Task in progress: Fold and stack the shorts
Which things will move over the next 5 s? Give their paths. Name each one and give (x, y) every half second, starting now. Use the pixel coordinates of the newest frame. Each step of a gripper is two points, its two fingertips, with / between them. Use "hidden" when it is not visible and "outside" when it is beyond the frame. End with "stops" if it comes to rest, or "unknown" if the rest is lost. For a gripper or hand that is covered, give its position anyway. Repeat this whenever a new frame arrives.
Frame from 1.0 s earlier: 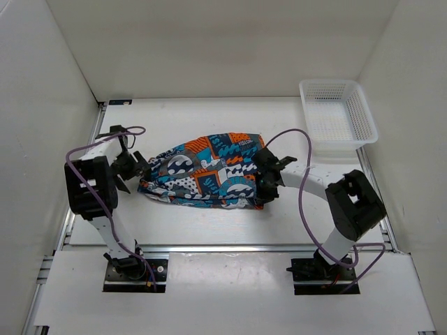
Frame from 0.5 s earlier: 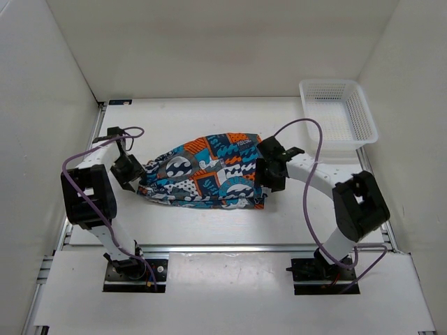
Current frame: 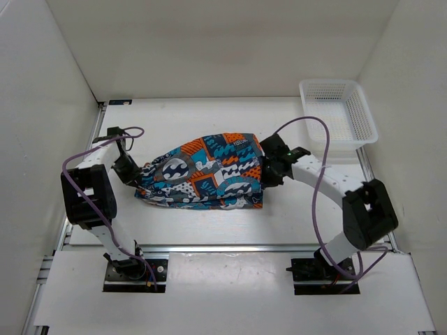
colorful patterned shorts: (204, 172) (206, 180) (206, 182) (205, 182) (197, 179) (196, 173) (203, 176) (208, 179) stops
robot's left gripper: (140, 187)/(140, 187) (140, 188)/(140, 188) (130, 196)/(147, 182) (140, 194)/(146, 188) (130, 161)/(132, 160) (161, 139)/(163, 138) (177, 143)/(179, 143) (219, 165)/(221, 166) (211, 163)/(235, 162) (191, 170)/(191, 170) (193, 190)/(193, 190)
robot's right gripper: (262, 185)/(262, 185) (264, 202)/(264, 202) (255, 203)/(277, 202) (257, 198)/(280, 197) (261, 193)/(285, 193) (257, 189)/(265, 190) (242, 179)/(242, 179) (239, 177)/(239, 177) (241, 178)/(241, 178) (242, 173)/(242, 173) (233, 182)/(233, 182)

